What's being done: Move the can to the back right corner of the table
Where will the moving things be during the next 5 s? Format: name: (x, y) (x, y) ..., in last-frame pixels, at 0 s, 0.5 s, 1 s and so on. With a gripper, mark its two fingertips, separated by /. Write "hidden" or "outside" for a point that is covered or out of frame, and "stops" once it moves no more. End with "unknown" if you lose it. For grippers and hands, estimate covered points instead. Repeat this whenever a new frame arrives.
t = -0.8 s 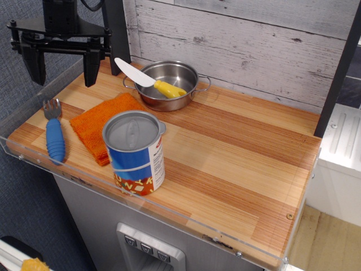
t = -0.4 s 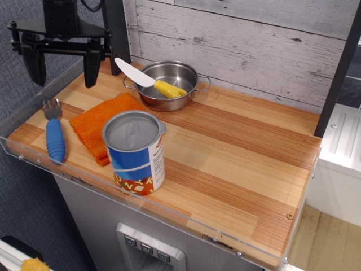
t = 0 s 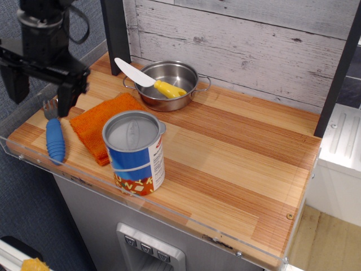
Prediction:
blue alphabet soup can: (135, 153) (135, 153) (135, 153) (141, 153) (170, 147) (204, 139) (235, 132) (261, 124) (288, 117) stops
black robot gripper: (19, 102)/(63, 116) (36, 130)/(61, 157) (62, 144)/(76, 176) (92, 152)/(99, 186) (126, 145)/(137, 178) (161, 134)/(178, 165) (194, 125)/(215, 154) (221, 118)/(246, 146) (248, 112)/(276, 137) (231, 96)/(261, 122) (164, 76)/(196, 99)

